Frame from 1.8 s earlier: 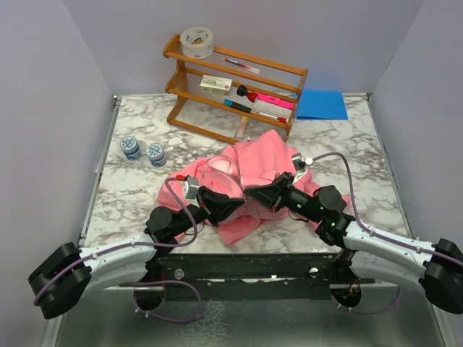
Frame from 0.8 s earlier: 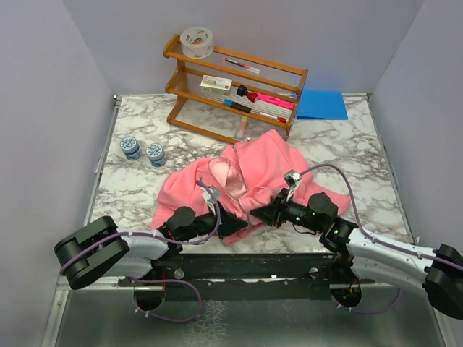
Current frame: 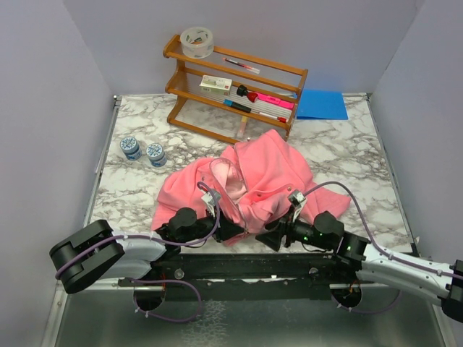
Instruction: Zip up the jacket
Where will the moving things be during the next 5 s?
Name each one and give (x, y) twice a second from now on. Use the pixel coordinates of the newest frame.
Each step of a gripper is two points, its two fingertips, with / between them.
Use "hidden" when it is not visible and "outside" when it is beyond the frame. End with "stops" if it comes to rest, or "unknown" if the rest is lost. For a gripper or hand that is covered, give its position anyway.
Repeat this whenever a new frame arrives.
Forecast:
robot's right gripper: (256, 237)/(264, 227) (251, 254)/(259, 240) (245, 247)/(250, 229) (243, 248)/(247, 231) (243, 246)/(247, 233) (244, 242)/(246, 234) (244, 241)/(245, 237) (247, 239)/(247, 239) (246, 236)/(246, 236) (244, 228)/(244, 228) (247, 221)/(247, 221)

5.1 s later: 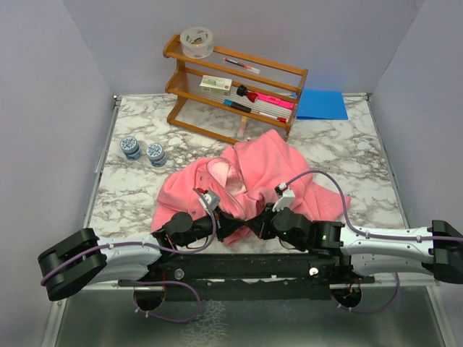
robot's left gripper: (245, 222)/(245, 222) (244, 219)/(244, 219) (245, 217)/(245, 217) (245, 215)/(245, 215) (243, 211)/(243, 211) (237, 218)/(243, 222) (234, 217)/(243, 225) (226, 205)/(237, 215) (231, 199)/(242, 213) (238, 201)/(245, 216) (242, 198)/(248, 212)
robot's right gripper: (248, 221)/(248, 221) (248, 216)/(248, 216) (246, 211)/(246, 211) (245, 206)/(245, 206) (243, 201)/(243, 201) (246, 197)/(246, 197) (246, 197)/(246, 197) (248, 200)/(248, 200) stops

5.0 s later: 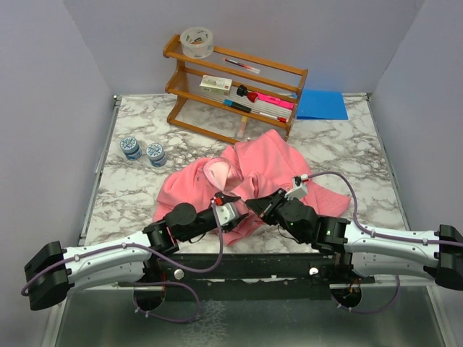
robot's left gripper: (242, 198)/(248, 213) (244, 198)/(250, 212) (249, 197)/(254, 209) (250, 201)/(253, 208) (250, 201)/(253, 208) (250, 200)/(253, 208) (251, 203)/(251, 203) stops
robot's right gripper: (248, 202)/(248, 202) (248, 202)/(248, 202) (248, 202)/(248, 202) (247, 201)/(249, 202) (246, 200)/(250, 203) (246, 201)/(248, 202) (246, 201)/(249, 202) (261, 196)/(264, 197) (257, 206)/(261, 206) (251, 207)/(256, 206) (246, 207)/(251, 206)

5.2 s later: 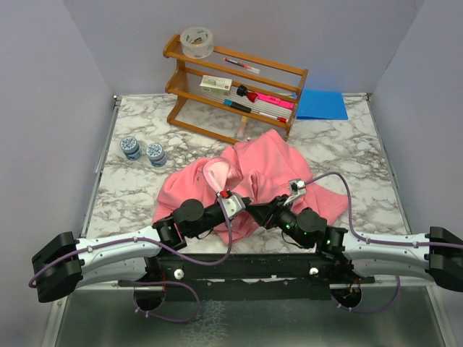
robot's left gripper: (251, 200)/(251, 200) (250, 199)/(250, 199) (246, 194)/(246, 194) (239, 191)/(239, 191) (241, 198)/(241, 198) (243, 199)/(243, 199) (243, 199)/(243, 199) (243, 199)/(243, 199) (244, 194)/(244, 194) (247, 197)/(247, 197) (229, 200)/(229, 200)
robot's right gripper: (247, 205)/(249, 205) (249, 204)/(249, 204) (255, 201)/(255, 201) (262, 200)/(262, 200) (249, 199)/(255, 199) (246, 201)/(253, 202) (240, 204)/(246, 204) (243, 204)/(243, 204) (247, 200)/(247, 200) (255, 202)/(255, 202) (263, 196)/(264, 195)

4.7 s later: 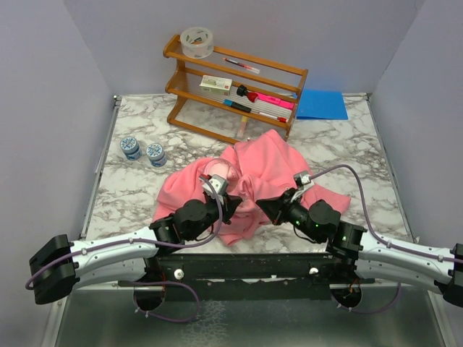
robot's left gripper: (240, 197)/(240, 197) (231, 201)/(231, 201) (235, 202)/(235, 202) (238, 202)/(238, 202) (240, 203)/(240, 203) (240, 203)/(240, 203) (240, 201)/(240, 201) (241, 201)/(241, 201) (241, 202)/(241, 202) (241, 201)/(241, 201) (245, 198)/(245, 198)
robot's right gripper: (259, 200)/(259, 200) (259, 197)/(265, 196) (245, 195)/(249, 195) (239, 194)/(250, 193) (239, 207)/(249, 205) (243, 208)/(243, 208) (250, 204)/(250, 204) (248, 204)/(253, 202) (241, 208)/(247, 205) (244, 205)/(244, 205) (250, 202)/(250, 202)

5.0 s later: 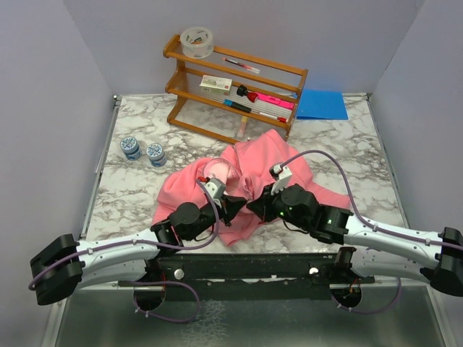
robot's left gripper: (245, 198)/(245, 198) (247, 199)/(247, 199) (242, 207)/(242, 207) (253, 237)/(253, 237) (254, 251)/(254, 251) (253, 249)/(253, 249) (251, 234)/(251, 234) (246, 218)/(246, 218) (246, 210)/(246, 210) stops
robot's right gripper: (250, 202)/(250, 202) (260, 198)/(260, 198) (263, 193)/(270, 192) (264, 195)/(272, 194) (268, 195)/(276, 194) (269, 195)/(275, 194) (267, 203)/(273, 202) (257, 218)/(263, 217) (250, 222)/(257, 220) (248, 220)/(254, 218) (252, 215)/(252, 215)

